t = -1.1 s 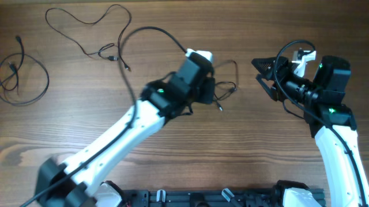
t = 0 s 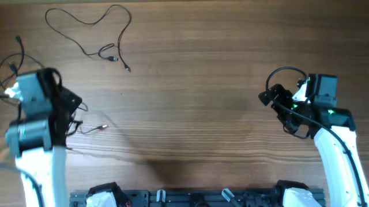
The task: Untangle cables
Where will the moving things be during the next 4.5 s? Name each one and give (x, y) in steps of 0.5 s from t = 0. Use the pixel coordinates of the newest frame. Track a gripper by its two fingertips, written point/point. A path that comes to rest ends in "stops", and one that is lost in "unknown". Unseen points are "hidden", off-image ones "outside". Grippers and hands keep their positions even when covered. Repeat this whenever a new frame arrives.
thin black cable: (72, 124) (83, 119) (78, 118) stops
robot's left gripper: (61, 102)/(61, 102) (72, 110)/(77, 102) (56, 108)/(71, 80) (78, 149)/(104, 130) (94, 173)/(123, 164) (99, 201)/(129, 203) (77, 155)/(110, 160) (97, 109)/(123, 106) (97, 112)/(123, 107) (97, 112)/(123, 108)

